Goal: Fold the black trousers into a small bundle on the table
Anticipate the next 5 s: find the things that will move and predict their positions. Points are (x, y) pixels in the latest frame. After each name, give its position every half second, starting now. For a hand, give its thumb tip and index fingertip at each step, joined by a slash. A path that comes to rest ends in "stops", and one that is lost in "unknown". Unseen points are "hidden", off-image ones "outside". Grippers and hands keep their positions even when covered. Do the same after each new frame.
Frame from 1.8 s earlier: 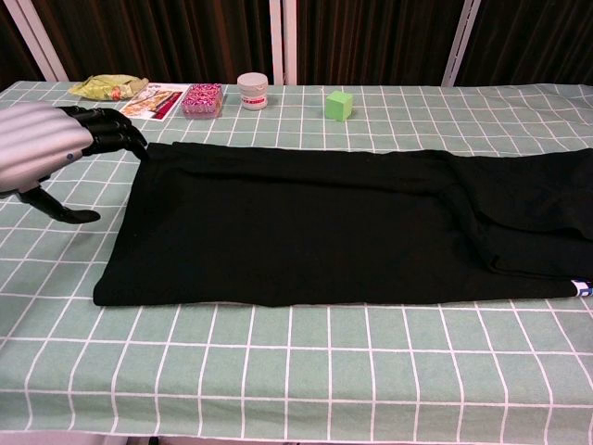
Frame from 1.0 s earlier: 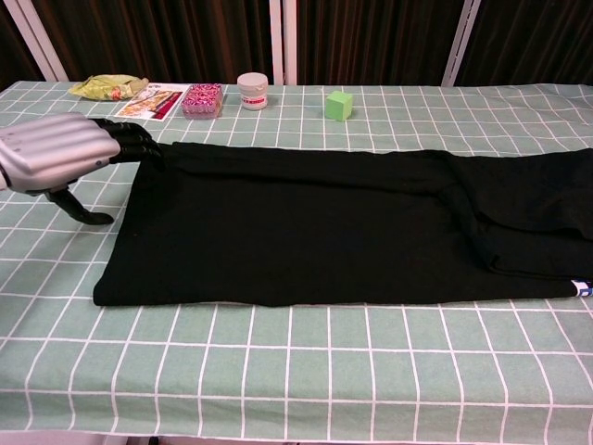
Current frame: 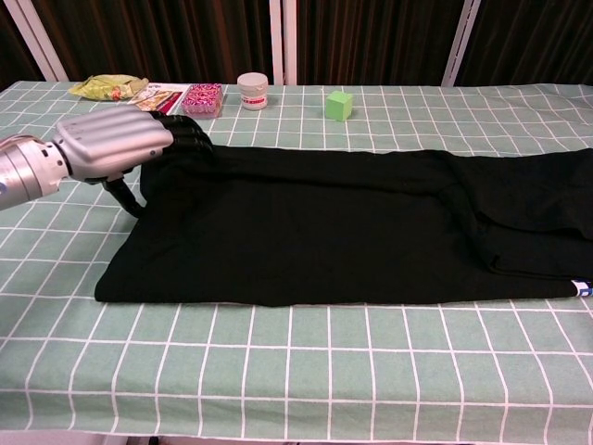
black trousers: (372, 225) (374, 225) (373, 224) (367, 223) (274, 218) (197, 211) (208, 202) (285, 197) (320, 206) (323, 209) (337, 210)
left hand: (156, 217)/(211, 162) (167, 221)/(221, 167) (161, 212)/(214, 159) (146, 200)/(205, 157) outside outside (54, 77)/(102, 50) (264, 85)/(313, 51) (372, 128)/(406, 107) (406, 156)/(434, 144) (432, 182)/(453, 166)

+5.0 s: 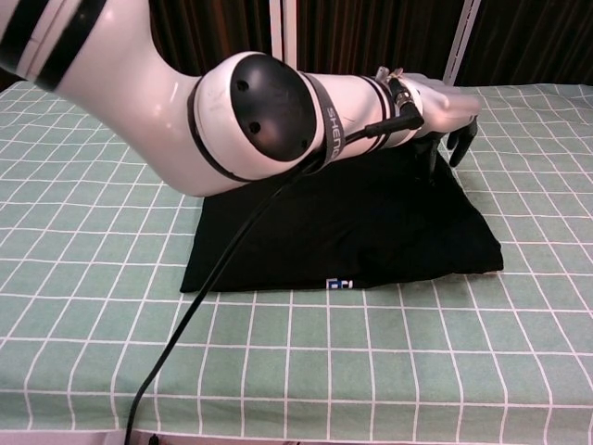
black trousers: (337, 210) (339, 211) (339, 211) (339, 211) (340, 210) (340, 209) (340, 209) (348, 209) (353, 210) (371, 212) (376, 214)
left hand: (432, 182)/(453, 166) (381, 133)/(425, 48) (156, 182)/(199, 100) (90, 217)/(135, 134) (75, 225)/(121, 142) (68, 225)/(115, 141) (71, 229)/(118, 146) (70, 235)/(118, 153) (68, 234)/(116, 152) (68, 238)/(115, 157) (113, 231)/(157, 164)
right hand: outside outside (473, 139)/(406, 113) (420, 151)/(373, 134) (440, 158)/(403, 142) (462, 180)/(412, 157) (512, 237)/(449, 211) (554, 266)/(496, 243) (541, 264)/(481, 243) (542, 269)/(482, 250) (579, 222)/(514, 193)

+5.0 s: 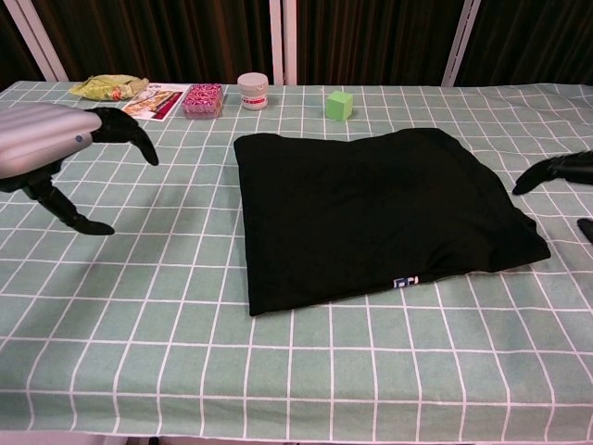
black trousers: (376, 214) (376, 214) (380, 213) (380, 211) (244, 206) (184, 201) (211, 207) (241, 209) (242, 204) (241, 203) (246, 206)
left hand: (113, 231)/(157, 164) (221, 245)/(279, 167) (250, 234)/(302, 164) (269, 223)/(311, 162) (110, 191)/(163, 122) (67, 150)/(130, 91) (160, 150)/(224, 109) (246, 173)/(296, 147) (253, 176)/(294, 155) (234, 153)/(279, 81) (249, 181)/(272, 125)

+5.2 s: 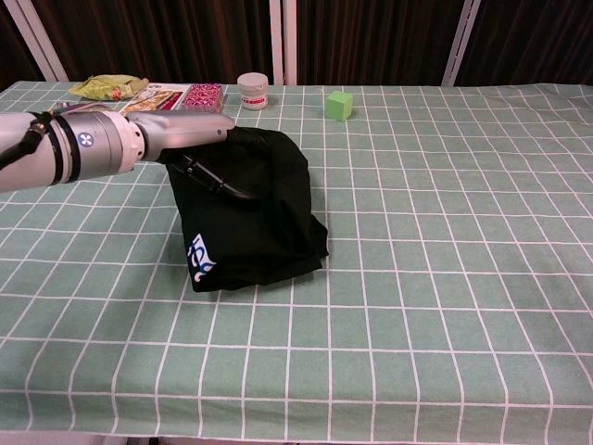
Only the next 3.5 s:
left hand: (258, 198)/(270, 156) (256, 197)/(272, 142) (281, 314)/(314, 236) (311, 345)/(340, 263) (321, 272)/(345, 194) (309, 283)/(326, 213) (291, 245)/(304, 174) outside

